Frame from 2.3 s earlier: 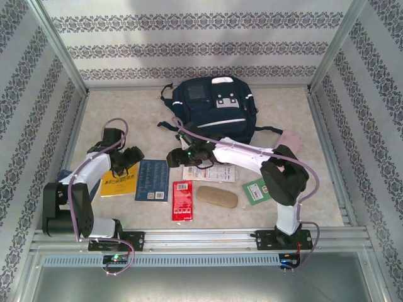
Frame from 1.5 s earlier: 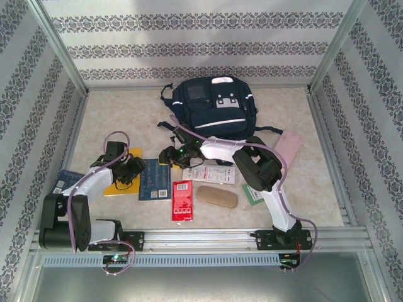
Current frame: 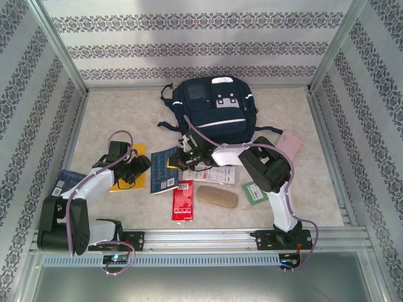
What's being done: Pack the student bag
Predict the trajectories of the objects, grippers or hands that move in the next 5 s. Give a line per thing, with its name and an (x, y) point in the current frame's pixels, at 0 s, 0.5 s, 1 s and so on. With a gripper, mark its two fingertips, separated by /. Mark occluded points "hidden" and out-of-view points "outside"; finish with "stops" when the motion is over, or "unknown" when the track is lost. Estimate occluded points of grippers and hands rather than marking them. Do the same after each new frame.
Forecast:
blue book: (165, 170) (169, 163) (174, 155) (178, 148) (174, 134) (176, 130) (204, 127) (247, 135) (263, 148) (261, 153) (259, 156)
robot's left gripper: (139, 174)/(149, 165) (150, 152)/(160, 144) (173, 150)/(174, 150) (170, 147)/(170, 147) (161, 134)/(161, 133) (169, 134)/(169, 133) (170, 131)/(177, 129) (199, 117)/(214, 121) (211, 111)/(223, 118) (212, 119)/(222, 124) (220, 124)/(223, 126)
robot's right gripper: (168, 165)/(169, 166) (176, 142)/(177, 142) (185, 147)/(185, 147) (195, 146)/(199, 146) (192, 147)/(198, 149) (185, 137)/(188, 139) (197, 136)/(197, 137) (250, 143)/(252, 144) (264, 151)/(266, 152) (260, 157)/(262, 159) (260, 160)/(262, 161)

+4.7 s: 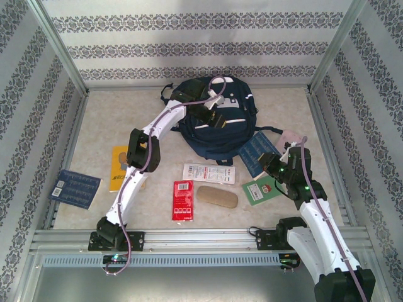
navy backpack: (215, 118) (215, 118) (215, 118) (214, 117) (208, 117) (203, 117) (198, 116) (196, 115) (195, 113) (194, 117) (193, 117)
blue book: (259, 155) (259, 157) (259, 157) (255, 156) (257, 142) (245, 127) (221, 113) (202, 111) hidden hidden hidden
robot's left gripper: (217, 121)/(224, 124) (221, 126)/(223, 127) (222, 129)/(222, 129) (217, 111)/(218, 111) (207, 93)/(207, 93) (204, 83)/(204, 83) (203, 82)/(203, 82) (205, 82)/(206, 82) (201, 78)/(201, 78) (202, 85)/(204, 85) (167, 92)/(181, 90)
robot's right gripper: (261, 158)/(262, 159) (260, 160)/(262, 162) (261, 160)/(263, 162) (258, 160)/(259, 162) (259, 143)/(261, 144) (245, 132)/(246, 134) (224, 113)/(225, 114) (204, 112)/(205, 114) (201, 104)/(210, 114) (228, 116)/(239, 125) (218, 125)/(232, 127)

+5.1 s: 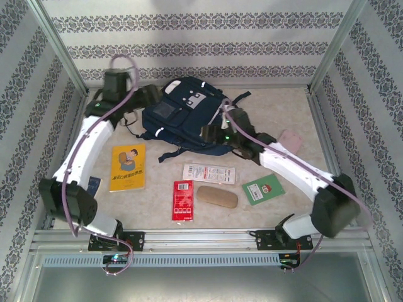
yellow book: (128, 167) (128, 167) (129, 167) (137, 171) (142, 172) (141, 171) (140, 171) (142, 171) (156, 153) (170, 135) (177, 130)
robot's left gripper: (144, 97)/(158, 93) (106, 149)/(119, 139) (114, 159)/(124, 147) (121, 168)/(129, 155) (124, 173)/(132, 160) (124, 174)/(132, 161) (124, 174)/(132, 162) (118, 167)/(129, 155) (124, 147)/(137, 137) (154, 134)/(164, 126) (169, 128)/(172, 123)
robot's right gripper: (205, 131)/(219, 131) (170, 161)/(183, 158) (161, 161)/(174, 159) (146, 162)/(158, 163) (148, 163)/(157, 164) (147, 162)/(152, 163) (141, 162)/(144, 163) (146, 162)/(147, 162) (165, 137)/(166, 138) (179, 126)/(179, 127) (185, 121)/(186, 122)

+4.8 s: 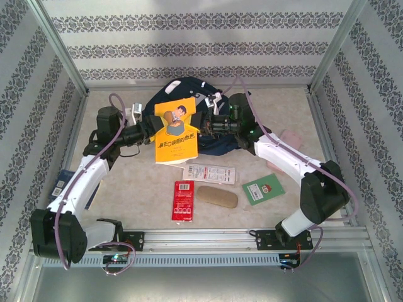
yellow book: (176, 131) (179, 128) (177, 120) (178, 108) (202, 111) (226, 114) (240, 131) (251, 150) (255, 157) (240, 144) (226, 131)
robot's left gripper: (163, 130)/(168, 124) (171, 124)/(172, 123) (167, 116)/(168, 114) (170, 107)/(171, 106) (172, 107)/(173, 106) (178, 106)/(189, 99) (207, 105)/(220, 105) (211, 116)/(221, 115) (216, 121)/(221, 121) (213, 112)/(213, 112) (198, 90)/(199, 90)
robot's right gripper: (185, 123)/(185, 124) (190, 121)/(191, 124) (197, 123)/(205, 133) (196, 116)/(198, 127) (198, 111)/(197, 116) (225, 115)/(225, 117) (270, 144)/(272, 147) (264, 157)/(266, 159) (264, 157)/(265, 159) (267, 151)/(269, 153) (251, 142)/(253, 144)

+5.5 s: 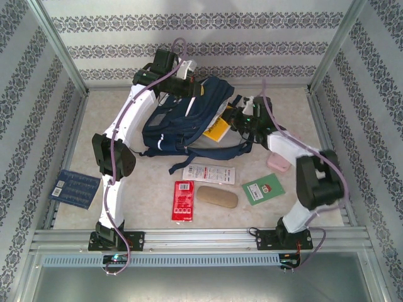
yellow book: (211, 118) hidden (189, 121) hidden hidden hidden hidden hidden hidden hidden hidden
dark navy book: (76, 189) (76, 189) (76, 189) (76, 189) (76, 189) (76, 189) (77, 189) (86, 186) (111, 184) (126, 184) (128, 184)
robot's left gripper: (202, 92)/(203, 92) (204, 89)/(205, 88) (199, 87)/(200, 87) (195, 89)/(202, 88) (134, 115)/(150, 108) (83, 184)/(93, 164) (88, 186)/(96, 167) (96, 183)/(105, 164) (122, 184)/(134, 167) (135, 185)/(151, 171) (116, 194)/(129, 177)
robot's right gripper: (220, 116)/(221, 118) (187, 115)/(192, 121) (208, 112)/(216, 122) (241, 120)/(252, 130) (224, 139)/(240, 142) (199, 152)/(216, 151) (195, 152)/(211, 151) (195, 151)/(210, 151) (186, 155)/(201, 154) (165, 163)/(177, 162) (146, 166)/(155, 167)

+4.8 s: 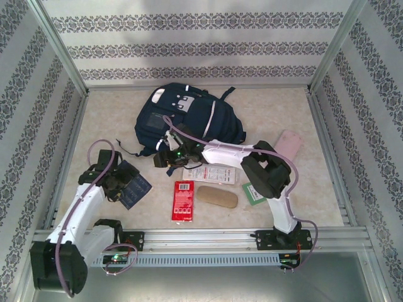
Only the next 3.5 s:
dark navy book: (128, 184) (128, 185) (128, 185) (128, 184) (139, 175) (151, 149) (154, 137) (157, 136)
robot's left gripper: (121, 191)/(135, 175) (118, 201)/(130, 184) (119, 202)/(127, 189) (120, 200)/(124, 192) (114, 188)/(124, 172) (116, 158)/(130, 143) (138, 144)/(146, 131) (145, 137)/(149, 126)
robot's right gripper: (155, 165)/(165, 165) (141, 171)/(149, 171) (137, 178)/(143, 179) (134, 178)/(139, 179) (142, 173)/(143, 173) (155, 142)/(155, 142) (164, 136)/(164, 136) (166, 133)/(166, 134)

